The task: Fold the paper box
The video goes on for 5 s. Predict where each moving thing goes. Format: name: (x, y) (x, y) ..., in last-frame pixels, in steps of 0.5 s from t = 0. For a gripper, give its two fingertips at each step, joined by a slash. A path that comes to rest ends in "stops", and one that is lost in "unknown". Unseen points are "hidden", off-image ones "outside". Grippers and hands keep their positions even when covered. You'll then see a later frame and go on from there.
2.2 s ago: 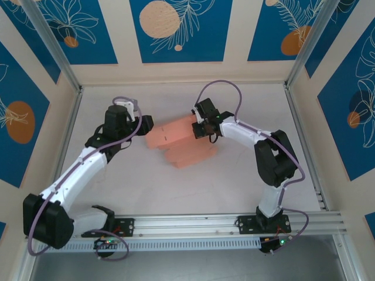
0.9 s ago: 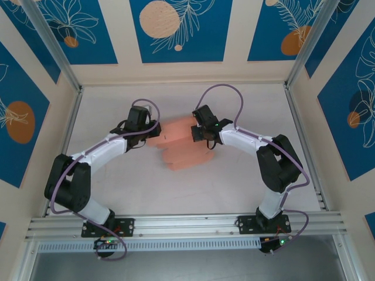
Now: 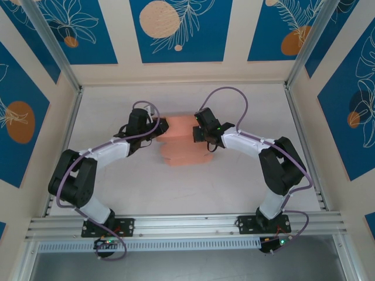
pink paper box: (182, 139) (181, 139) (181, 141) (180, 142) (180, 143) (180, 144) (180, 144) (181, 146) (183, 150) stops
robot's left gripper: (166, 125)/(168, 124) (152, 140)/(160, 136) (152, 148)/(161, 143) (160, 139)/(166, 136) (165, 139)/(170, 136) (146, 132)/(152, 131) (132, 144)/(137, 140) (144, 138)/(149, 136) (154, 138)/(158, 136) (158, 143)/(164, 141) (161, 142)/(168, 141)
robot's right gripper: (199, 132)/(200, 132) (199, 132)/(200, 132) (197, 133)/(198, 133) (197, 134)/(198, 134) (196, 135)/(197, 135) (198, 139)/(199, 139) (197, 138)/(197, 138) (196, 142)/(197, 142) stops

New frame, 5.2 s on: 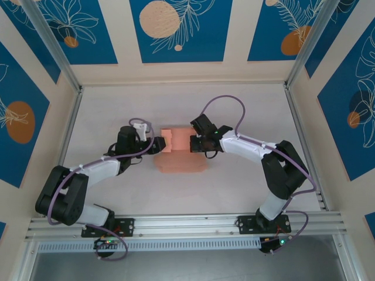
pink paper box: (181, 150) (176, 155) (168, 157) (162, 159) (157, 160) (160, 161) (162, 161) (165, 161) (169, 160) (172, 164) (172, 164)
robot's left gripper: (161, 142)/(167, 141) (158, 146)/(163, 146) (153, 148)/(156, 148) (146, 148)/(147, 148) (141, 148)/(143, 148) (143, 154)/(144, 154) (145, 159)/(146, 159) (147, 157)/(148, 157) (144, 153)/(151, 151) (131, 150)/(140, 145) (137, 151)/(145, 147)
robot's right gripper: (195, 146)/(195, 146) (192, 149)/(193, 149) (187, 153)/(187, 153) (179, 155)/(180, 155) (177, 155)/(177, 155) (179, 158)/(179, 158) (181, 161)/(181, 161) (183, 159)/(184, 159) (186, 160)/(188, 160) (188, 164)/(193, 160) (177, 156)/(187, 148)

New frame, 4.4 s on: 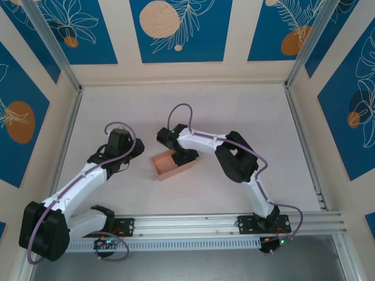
pink paper box: (172, 163) (172, 164) (172, 164) (179, 166) (191, 168) (201, 162) (204, 155) (204, 155) (204, 155) (202, 152) (196, 145)
robot's left gripper: (132, 149)/(140, 145) (136, 151)/(144, 147) (139, 155)/(145, 152) (143, 163)/(147, 161) (163, 177)/(166, 177) (180, 173)/(183, 173) (171, 162)/(176, 161) (167, 132)/(172, 132) (176, 140)/(181, 140) (180, 144)/(184, 144) (175, 155)/(178, 154)
robot's right gripper: (188, 164)/(192, 162) (180, 158)/(189, 151) (163, 140)/(175, 131) (201, 140)/(220, 137) (226, 164)/(242, 169) (216, 148)/(229, 152) (218, 124)/(230, 128) (244, 156)/(255, 162) (217, 182)/(232, 188) (204, 172)/(216, 179) (202, 160)/(213, 165)

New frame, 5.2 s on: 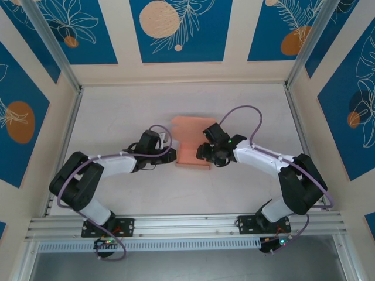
robot's left gripper: (174, 156)/(177, 156) (172, 157)/(175, 157) (165, 149)/(172, 148) (160, 129)/(170, 138) (167, 133)/(175, 140) (171, 134)/(176, 137) (174, 135)/(176, 137) (175, 135)/(175, 135) (178, 135)/(178, 135) (174, 138)/(174, 138) (174, 140)/(175, 140)
robot's right gripper: (200, 156)/(211, 159) (205, 155)/(217, 156) (210, 150)/(221, 151) (219, 129)/(231, 128) (211, 131)/(225, 127) (209, 134)/(220, 130) (206, 135)/(214, 132) (209, 137)/(217, 135) (208, 137)/(211, 136) (206, 140)/(206, 140) (205, 144)/(206, 144)

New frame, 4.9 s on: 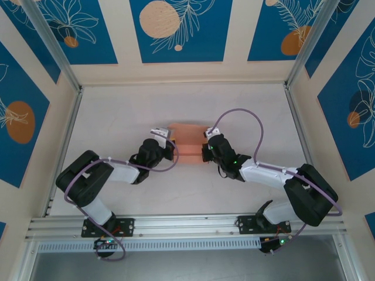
pink paper box: (189, 143) (188, 147) (187, 152) (186, 156) (186, 162) (185, 164) (182, 160) (180, 155) (178, 153) (177, 154) (176, 154)
robot's left gripper: (175, 140)/(175, 140) (174, 140)/(174, 140) (172, 146)/(172, 146) (172, 151)/(172, 151) (171, 159)/(173, 159) (171, 166)/(173, 167) (172, 163)/(174, 165) (168, 156)/(175, 160) (158, 156)/(173, 163) (149, 153)/(164, 160) (156, 136)/(171, 138)
robot's right gripper: (205, 144)/(206, 144) (203, 148)/(203, 148) (200, 150)/(201, 150) (202, 155)/(202, 155) (202, 157)/(202, 157) (200, 157)/(200, 157) (199, 157)/(200, 157) (195, 152)/(197, 152) (194, 152)/(195, 152) stops

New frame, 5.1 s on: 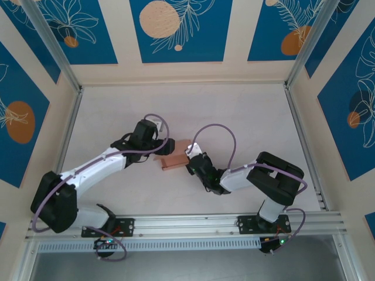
pink paper box: (175, 155) (176, 157) (176, 159) (176, 163) (177, 166) (177, 168) (177, 168) (178, 167) (178, 164) stops
robot's left gripper: (156, 141)/(171, 143) (154, 150)/(169, 152) (155, 149)/(170, 151) (156, 151)/(170, 152) (157, 153)/(171, 154) (155, 154)/(168, 154) (151, 161)/(162, 162) (155, 165)/(163, 165) (153, 165)/(164, 165) (148, 167)/(161, 166) (154, 165)/(163, 165)
robot's right gripper: (192, 154)/(193, 153) (189, 155)/(193, 153) (185, 164)/(197, 157) (183, 180)/(200, 167) (183, 179)/(203, 168) (194, 169)/(212, 169) (191, 175)/(204, 175) (189, 176)/(201, 176) (192, 169)/(205, 169) (192, 166)/(207, 166) (189, 168)/(202, 169)

